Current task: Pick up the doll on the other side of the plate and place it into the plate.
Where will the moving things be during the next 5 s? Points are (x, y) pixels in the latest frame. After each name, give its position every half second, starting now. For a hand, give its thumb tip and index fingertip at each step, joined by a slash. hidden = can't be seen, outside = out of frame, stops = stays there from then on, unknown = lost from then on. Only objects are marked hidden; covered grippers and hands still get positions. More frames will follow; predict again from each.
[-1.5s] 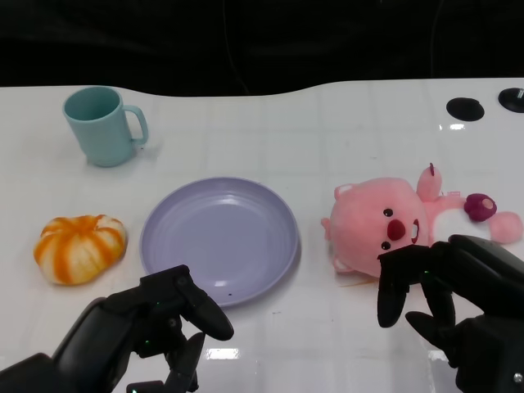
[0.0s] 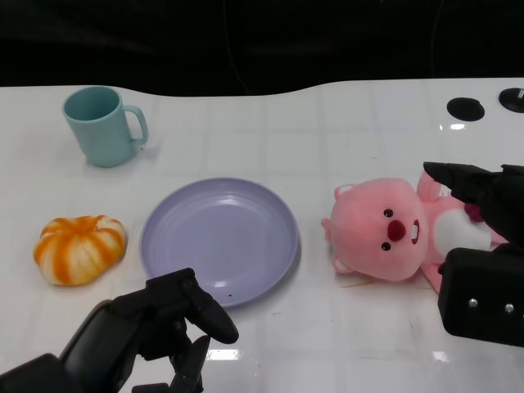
pink plush doll: (409, 228) (409, 228) (410, 228) (411, 227) (413, 227) (409, 219) (403, 215) (398, 213) (393, 212) (391, 206) (390, 197)
left robot hand: (207, 337)/(234, 339) (207, 337)/(233, 339) (204, 338)/(230, 340) (200, 339)/(226, 341) (196, 340)/(223, 341) (196, 346)/(224, 349) (203, 356)/(231, 359) (207, 359)/(236, 361) (211, 357)/(239, 360) (207, 356)/(235, 358) (200, 357)/(228, 358)
right robot hand: (440, 269)/(426, 166) (438, 258)/(432, 170) (437, 255)/(432, 177) (436, 254)/(431, 185) (435, 252)/(430, 193) (423, 242)/(420, 184) (413, 238)/(409, 182) (408, 236)/(401, 181) (402, 232)/(393, 180) (400, 228)/(393, 176) (397, 221)/(395, 168)

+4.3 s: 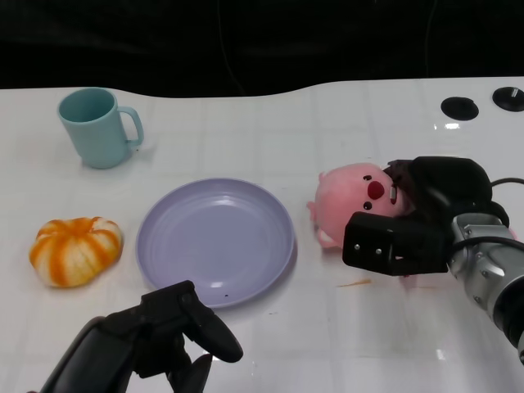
pink plush doll: (391, 210) (390, 201) (384, 185) (370, 157) (288, 129) (227, 173) (206, 213) (216, 223) stops
left robot hand: (210, 355)/(238, 358) (202, 356)/(231, 358) (200, 358)/(228, 359) (204, 359)/(232, 361) (218, 364)/(246, 364) (226, 363)/(254, 365) (229, 364)/(257, 365) (229, 361)/(256, 363) (236, 356)/(263, 357) (241, 353)/(268, 354) (227, 352)/(254, 352)
right robot hand: (401, 231)/(392, 179) (398, 224)/(394, 171) (392, 209)/(392, 155) (382, 183)/(383, 129) (309, 154)/(313, 98) (246, 196)/(238, 135) (221, 210)/(202, 160) (210, 203)/(199, 144) (258, 218)/(232, 145) (318, 254)/(286, 195) (375, 286)/(347, 276)

